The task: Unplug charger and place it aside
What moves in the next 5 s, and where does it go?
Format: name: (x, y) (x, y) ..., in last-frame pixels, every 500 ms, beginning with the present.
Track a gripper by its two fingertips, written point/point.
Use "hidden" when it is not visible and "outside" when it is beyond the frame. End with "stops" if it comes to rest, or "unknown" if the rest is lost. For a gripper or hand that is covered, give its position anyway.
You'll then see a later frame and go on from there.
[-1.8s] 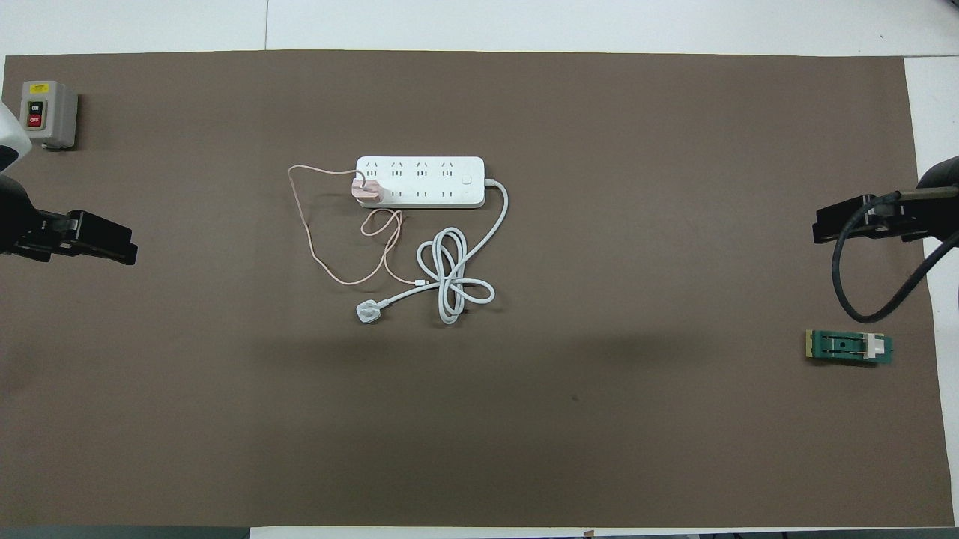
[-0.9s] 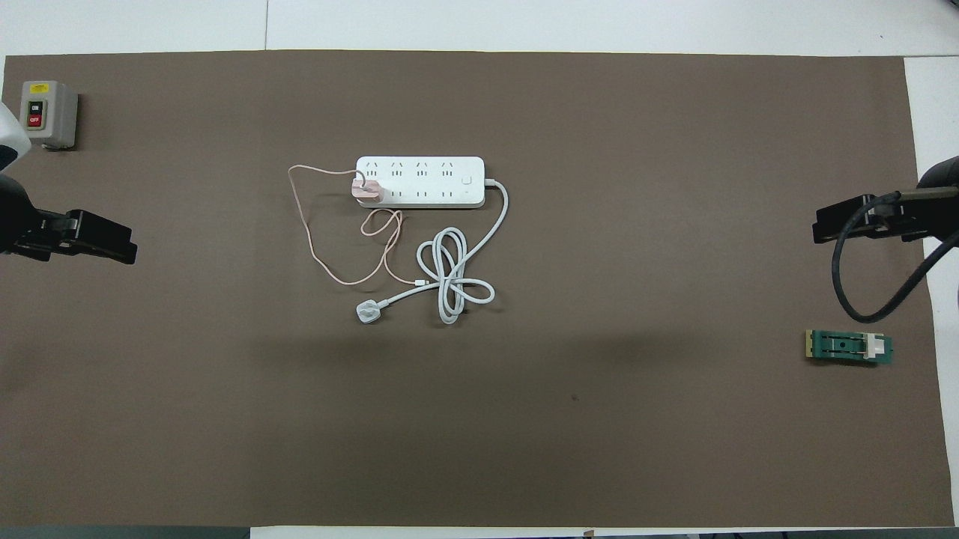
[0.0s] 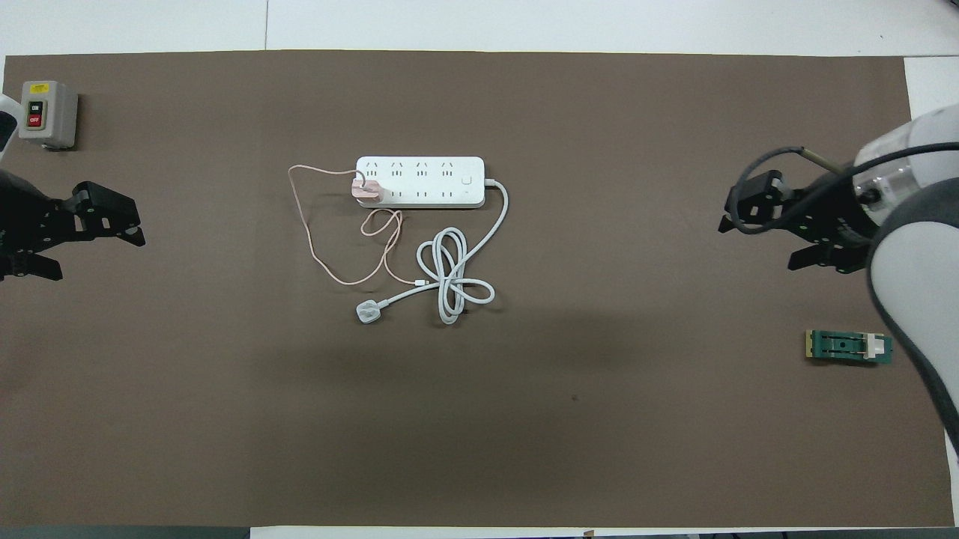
pink charger with cable: (366, 189) (366, 189) (366, 189) (366, 189) (366, 189) (366, 189) (366, 189) (366, 189) (366, 189) (364, 188) (335, 175)
robot's left gripper: (133, 239)/(53, 268) (228, 184)/(193, 246) (301, 157)/(300, 216) (334, 158)/(342, 211) (353, 158)/(363, 210) (359, 167)/(368, 218) (362, 177)/(368, 209) (363, 182)/(366, 200) (363, 182)/(366, 200) (358, 181)/(361, 199) (309, 160)/(312, 180)
robot's right gripper: (796, 260)/(731, 228) (610, 245)/(577, 189) (531, 215)/(516, 157) (478, 220)/(468, 169) (466, 221)/(457, 172) (465, 210)/(455, 161) stops

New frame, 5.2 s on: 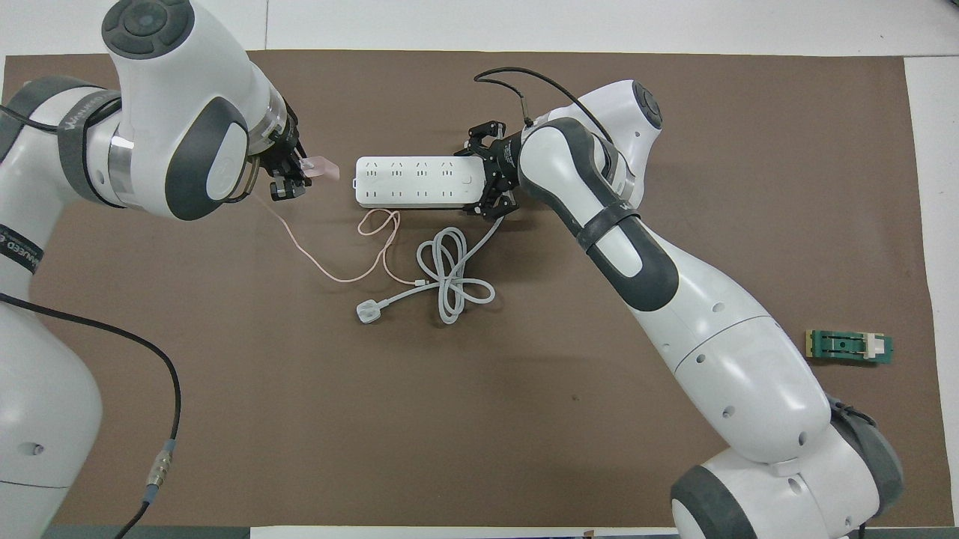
pink charger with cable: (318, 168) (216, 183) (119, 212) (70, 233) (102, 248) (164, 236) (181, 225) stops
robot's left gripper: (299, 161)/(302, 181) (206, 170)/(203, 191) (117, 193)/(106, 214) (64, 213)/(48, 232) (106, 225)/(78, 253) (119, 205)/(67, 251) (112, 221)/(44, 254) (122, 250)/(39, 270) (126, 250)/(43, 261) (138, 249)/(55, 256) (145, 250)/(63, 255)
robot's right gripper: (465, 207)/(457, 159) (464, 206)/(456, 157) (503, 186)/(490, 130) (623, 191)/(591, 132) (765, 196)/(707, 158) (882, 191)/(807, 187) (940, 248)/(855, 253) (933, 238)/(850, 250) (926, 239)/(846, 250) (926, 249)/(846, 259) (923, 250)/(843, 260)

